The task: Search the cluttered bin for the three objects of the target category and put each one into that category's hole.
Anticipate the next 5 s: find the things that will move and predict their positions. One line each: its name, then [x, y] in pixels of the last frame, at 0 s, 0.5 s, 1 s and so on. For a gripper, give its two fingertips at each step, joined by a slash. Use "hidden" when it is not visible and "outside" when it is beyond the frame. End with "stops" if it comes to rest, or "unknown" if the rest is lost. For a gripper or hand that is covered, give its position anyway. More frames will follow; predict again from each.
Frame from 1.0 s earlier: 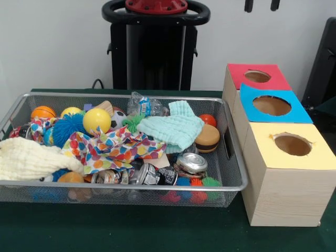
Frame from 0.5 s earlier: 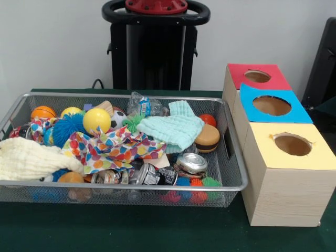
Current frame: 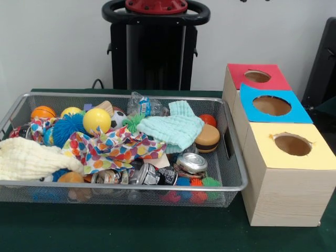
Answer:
gripper: outside/[244, 0] [261, 18]/[242, 19] [247, 50]/[229, 50] [246, 54]/[229, 54] [256, 52]/[239, 53] [266, 49]/[248, 51] [268, 43]/[250, 44] [263, 28]/[245, 29] [262, 27]/[245, 28] [279, 40]/[260, 42] [301, 67]/[281, 69]

